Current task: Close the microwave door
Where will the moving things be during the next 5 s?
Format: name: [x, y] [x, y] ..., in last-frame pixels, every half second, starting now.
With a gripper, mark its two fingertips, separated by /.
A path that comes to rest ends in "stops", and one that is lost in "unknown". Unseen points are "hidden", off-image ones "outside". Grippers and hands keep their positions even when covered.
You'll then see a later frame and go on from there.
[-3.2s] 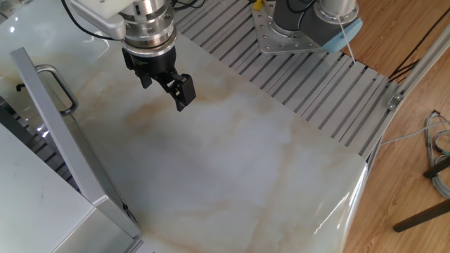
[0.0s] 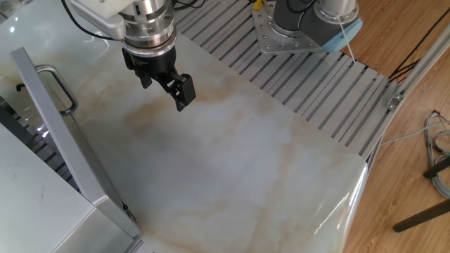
gripper: [181, 104]/[150, 84] [181, 104]/[150, 84] [181, 104]/[150, 84] [166, 98]/[166, 97] [160, 105]/[160, 104] [159, 106]/[158, 106] [157, 107]/[157, 106] [147, 117]/[147, 116] [145, 121]/[144, 121] [150, 118]/[149, 117] [151, 106]/[150, 106]

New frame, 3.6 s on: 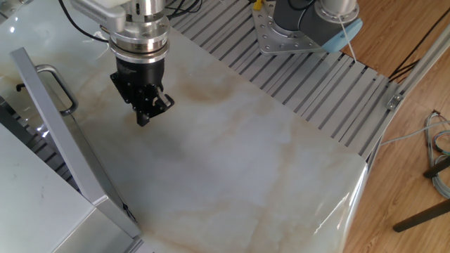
gripper: [144, 120]/[143, 120] [146, 120]/[146, 120] [150, 117]/[150, 116] [150, 103]/[150, 102] [147, 100]/[146, 100] [139, 93]/[138, 93] [132, 80]/[131, 79] [121, 85]/[121, 85] [108, 84]/[107, 83] [96, 87]/[95, 87] [85, 86]/[85, 85]

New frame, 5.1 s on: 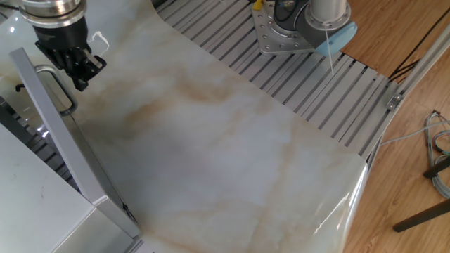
gripper: [84, 85]/[84, 85] [76, 82]/[76, 81] [71, 81]/[71, 81] [71, 80]/[71, 79] [68, 77]/[68, 77] [65, 74]/[65, 74] [66, 78]/[65, 78] [66, 78]/[65, 77] [62, 80]/[61, 80] [57, 82]/[57, 81] [54, 83]/[54, 82]

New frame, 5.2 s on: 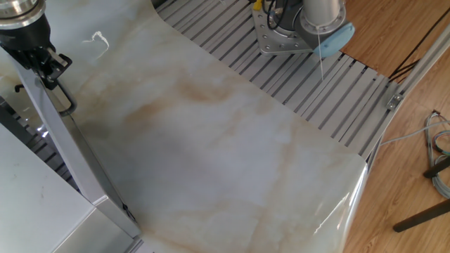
microwave door with handle: [73, 142] [72, 143] [71, 144] [70, 145] [68, 147] [66, 149] [64, 151] [63, 153] [61, 155] stops
gripper: [53, 83]/[52, 83] [51, 85]/[51, 84] [48, 87]/[48, 86] [48, 89]/[47, 89] [45, 90]/[44, 90] [39, 92]/[39, 91] [36, 95]/[35, 95] [33, 98]/[33, 98] [31, 101]/[30, 101] stops

